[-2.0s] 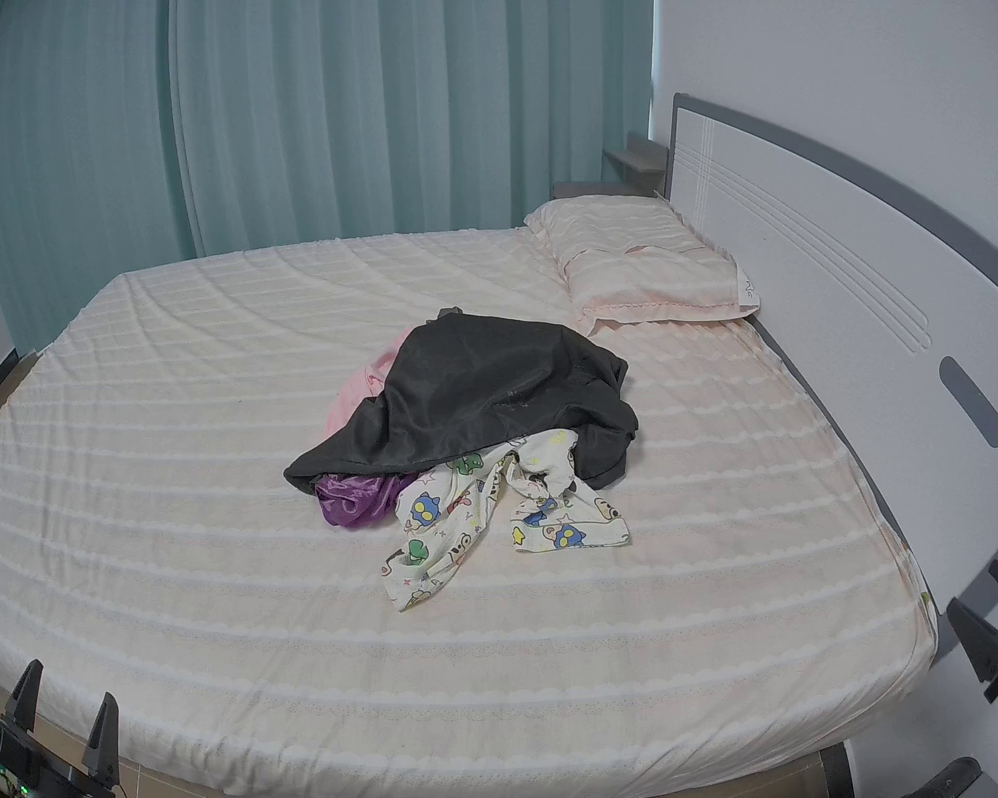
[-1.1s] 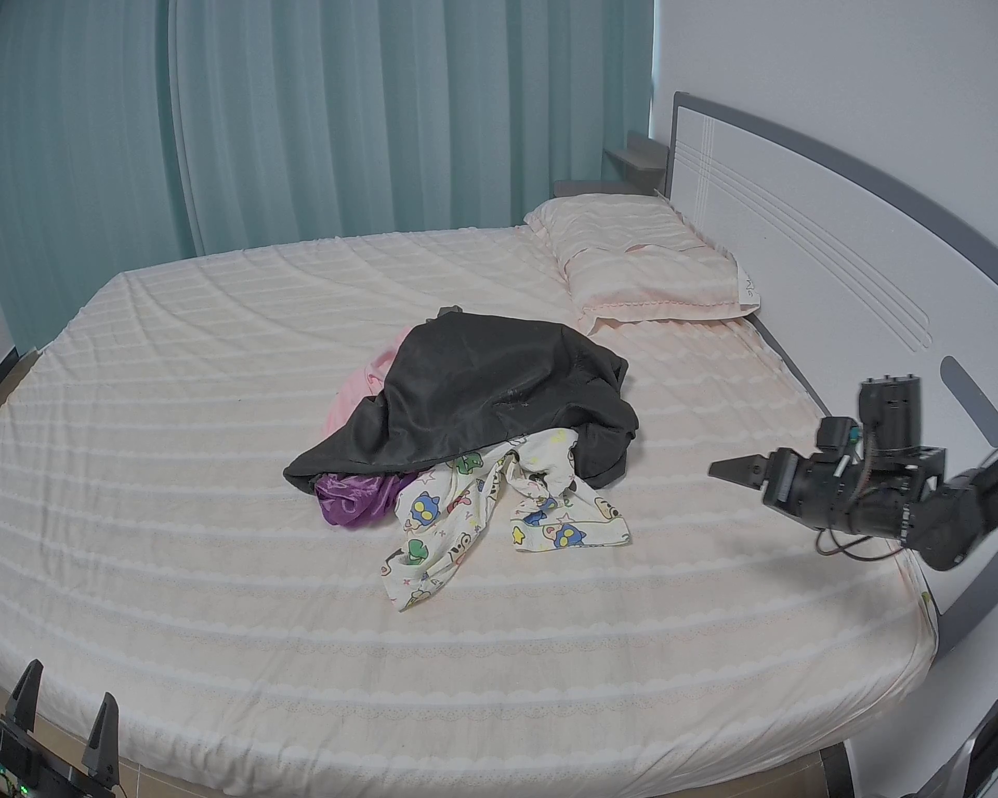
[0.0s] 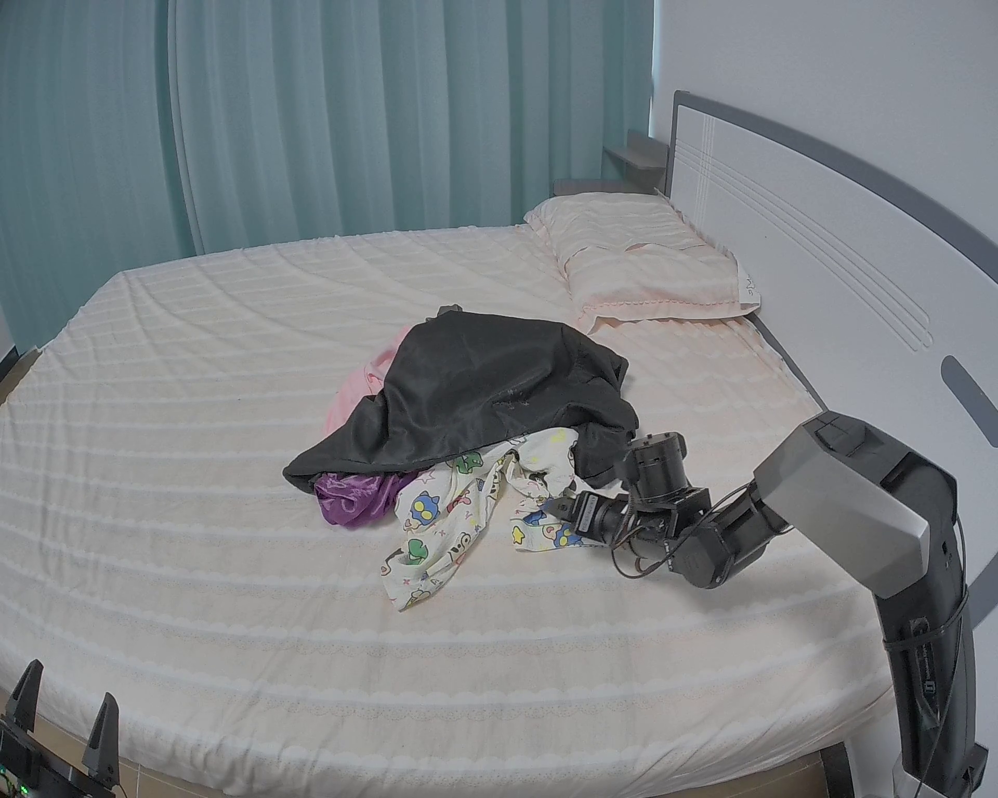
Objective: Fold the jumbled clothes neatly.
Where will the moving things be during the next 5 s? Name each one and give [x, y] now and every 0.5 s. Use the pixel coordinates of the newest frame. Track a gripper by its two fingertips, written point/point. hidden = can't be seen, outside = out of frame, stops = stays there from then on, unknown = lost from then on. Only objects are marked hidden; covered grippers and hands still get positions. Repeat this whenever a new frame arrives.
white cartoon-print pajama shirt: [493, 496] [490, 496] [496, 503] [499, 508] [499, 508] [500, 509] [502, 510] [525, 531] [562, 570] [580, 579] [588, 574]
robot's left gripper: [41, 663]/[109, 695] [41, 663]/[109, 695] [41, 663]/[109, 695] [41, 663]/[109, 695] [41, 663]/[109, 695] [41, 663]/[109, 695] [41, 663]/[109, 695] [41, 663]/[109, 695] [40, 661]/[110, 696] [34, 590]/[102, 628] [189, 567]/[266, 615]
robot's right gripper: [551, 506]/[610, 525] [534, 527]/[564, 533] [581, 548]/[586, 548] [590, 543]/[626, 548] [563, 523]/[628, 535] [591, 529]/[595, 530] [600, 526]/[603, 527] [648, 579]/[651, 580] [735, 619]/[736, 619] [767, 593]/[767, 593] [781, 524]/[781, 525]

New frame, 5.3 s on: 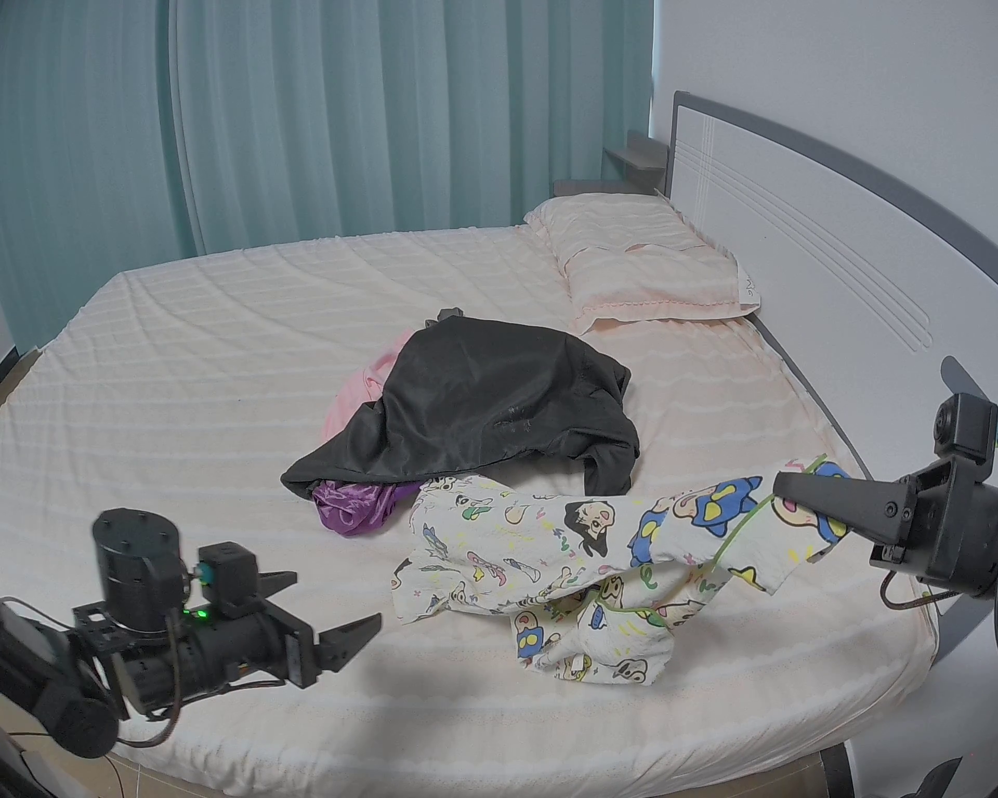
white cartoon-print pajama shirt: [593, 570] [600, 563] [602, 555] [610, 555] [610, 551] [596, 489] [574, 506] [568, 553] [571, 550] [560, 535] [554, 531]
robot's left gripper: [293, 579]/[373, 618] [415, 596]/[495, 626] [442, 571]/[517, 592] [439, 568]/[478, 571] [418, 540]/[421, 540] [349, 404]/[352, 403] [305, 377]/[309, 376] [323, 493]/[326, 492] [323, 511]/[326, 510] stops
robot's right gripper: [780, 481]/[779, 482] [748, 446]/[747, 448] [743, 402]/[743, 405] [757, 386]/[756, 389] [771, 385]/[772, 388] [790, 280]/[791, 284] [785, 315]/[786, 319] [736, 428]/[738, 431] [737, 440]/[738, 443] stops

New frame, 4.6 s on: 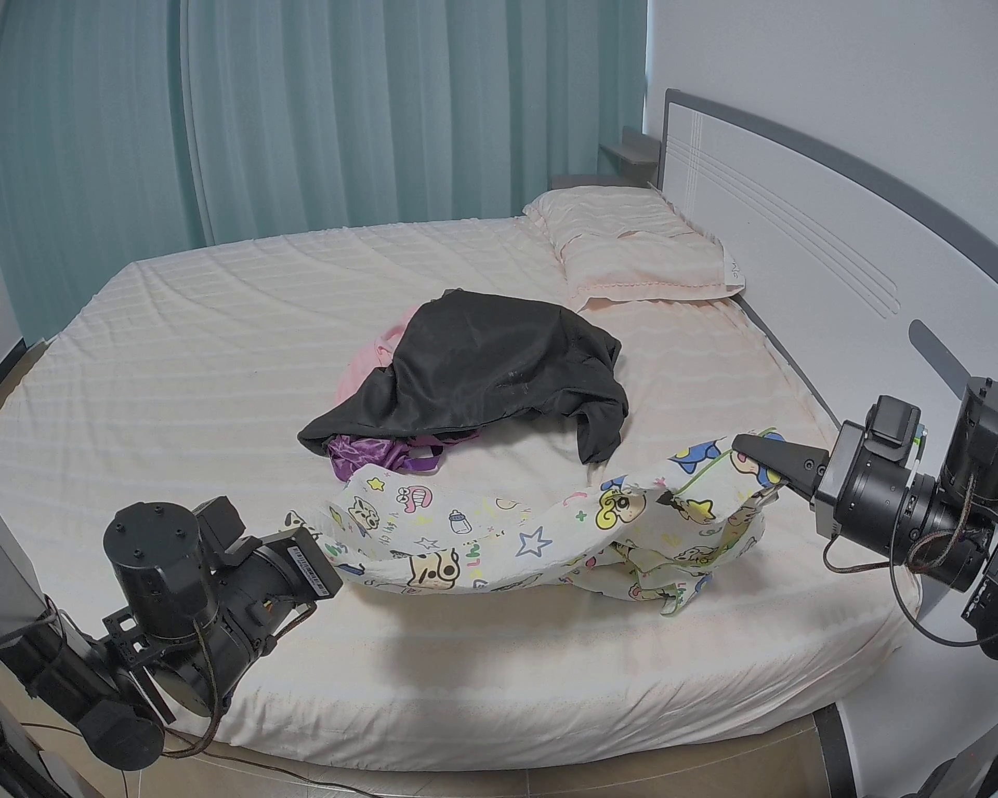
white cartoon-print pajama shirt: [558, 533] [554, 530] [571, 537] [585, 545] [589, 547] [591, 549] [593, 551] [594, 550] [598, 550] [594, 544] [581, 550]
robot's left gripper: [320, 515]/[323, 514] [316, 514]/[319, 513] [313, 507]/[316, 506] [316, 505]/[319, 504] [310, 495]/[313, 494] [306, 491]/[309, 490] [305, 488]/[308, 487] [300, 485]/[303, 484] [304, 488]/[307, 486] [290, 467]/[293, 466] [190, 389]/[192, 388]
robot's right gripper: [738, 441]/[740, 444] [740, 438]/[741, 441] [749, 425]/[750, 428] [751, 421]/[752, 424] [751, 407]/[752, 410] [749, 402]/[749, 406] [750, 397]/[751, 400] [754, 394]/[755, 397] [775, 395]/[775, 398] [861, 387]/[859, 390] outside

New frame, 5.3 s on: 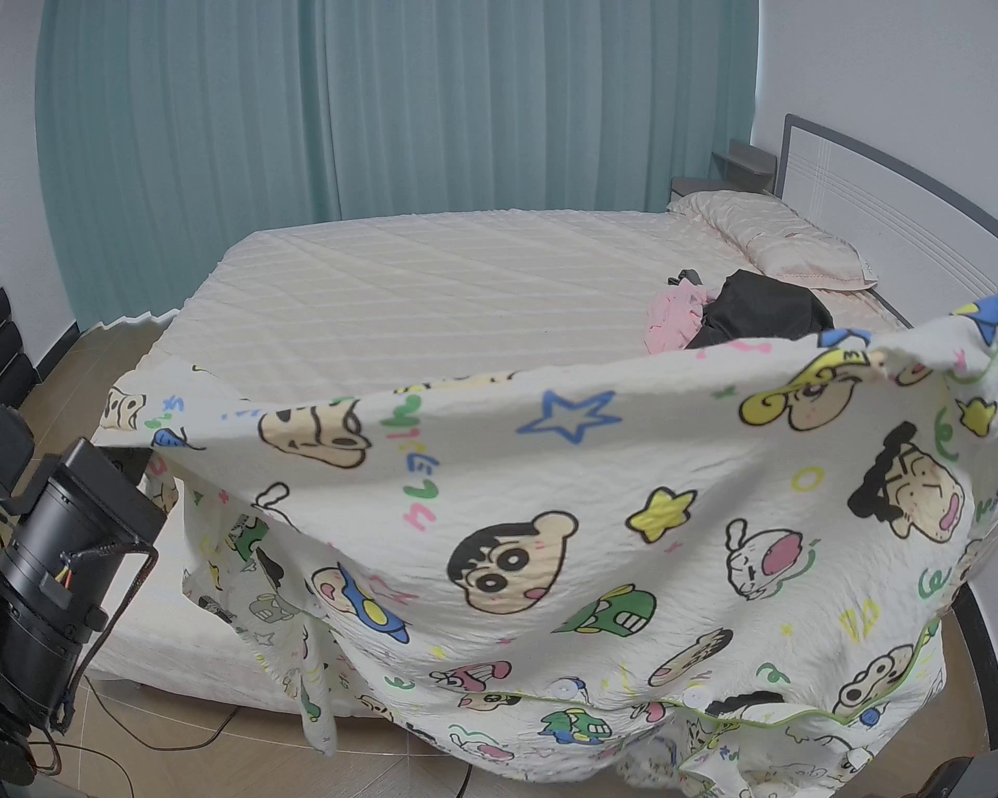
white cartoon-print pajama shirt: [574, 553] [553, 504] [537, 503] [532, 535] [526, 567] [518, 588] [510, 606] stops
robot's left gripper: [177, 369]/[179, 367] [240, 375]/[243, 374] [280, 356]/[283, 354] [307, 375]/[310, 374] [334, 418]/[336, 417] [297, 436]/[360, 409] [261, 453]/[319, 425] [243, 485]/[301, 449] [237, 549]/[295, 505] stops
robot's right gripper: outside [859, 218]/[858, 222] [783, 231]/[784, 235] [745, 262]/[747, 266] [716, 316]/[717, 319] [667, 322]/[699, 374] [670, 344]/[698, 397] [705, 445]/[738, 490] [711, 551]/[756, 574] [692, 561]/[743, 579] [671, 564]/[727, 571]

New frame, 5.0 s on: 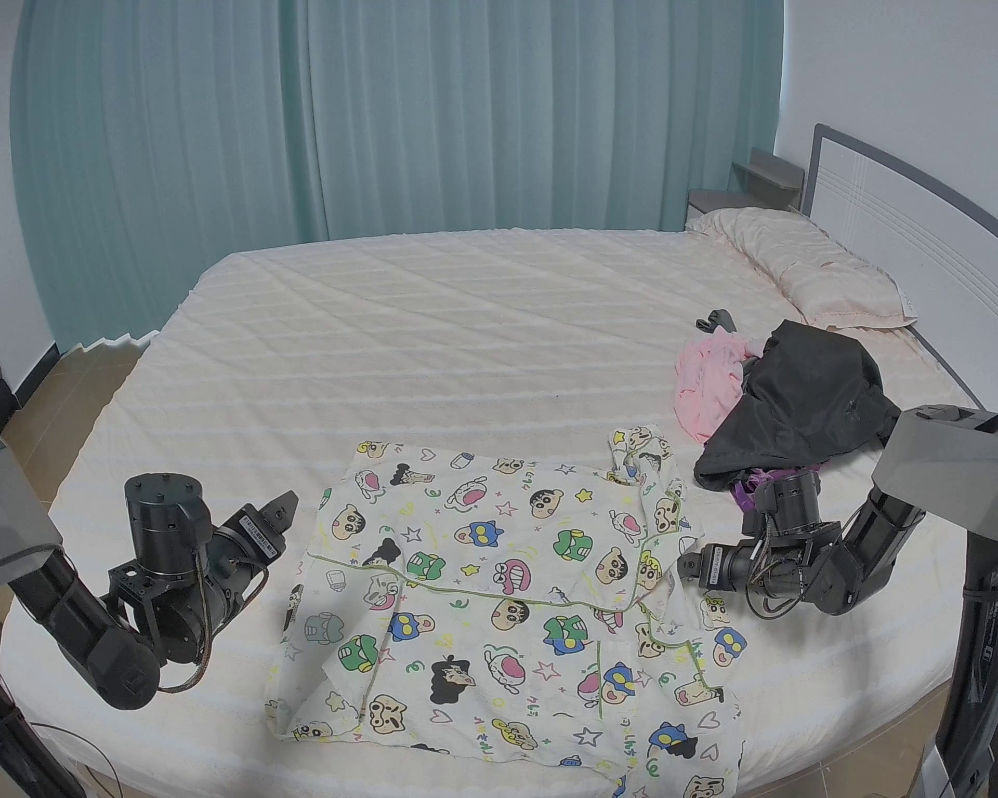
white cartoon-print pajama shirt: [510, 606] [510, 606] [513, 606] [522, 605] [531, 605] [541, 607] stops
robot's right gripper: [672, 563]/[728, 570] [676, 568]/[707, 570] [702, 563]/[705, 563] [741, 549]/[744, 549] [779, 562]/[781, 562] [796, 562]/[798, 563] [801, 566]/[803, 567] [801, 567]/[804, 567] [786, 566]/[838, 580] [780, 589]/[829, 604] [768, 597]/[815, 614]

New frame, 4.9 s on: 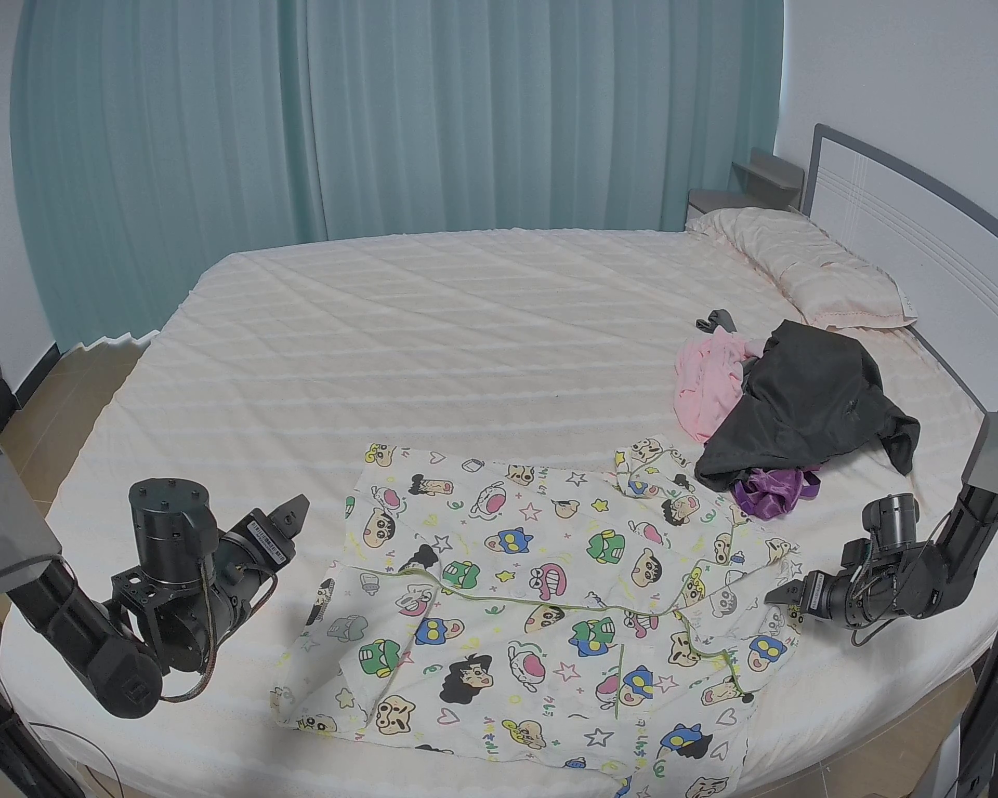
robot's left gripper: [244, 549]/[302, 503] [244, 548]/[301, 502] [245, 550]/[303, 504] [299, 609]/[356, 571] [344, 662]/[401, 624] [378, 658]/[400, 645] [362, 633]/[365, 632] [316, 579]/[318, 577] [318, 567]/[321, 564] [276, 582]/[323, 545] [270, 642]/[323, 610]
robot's right gripper: [769, 597]/[817, 614] [786, 599]/[795, 604] [815, 580]/[817, 582] [801, 559]/[842, 586] [803, 561]/[839, 595] [801, 565]/[837, 598] stops

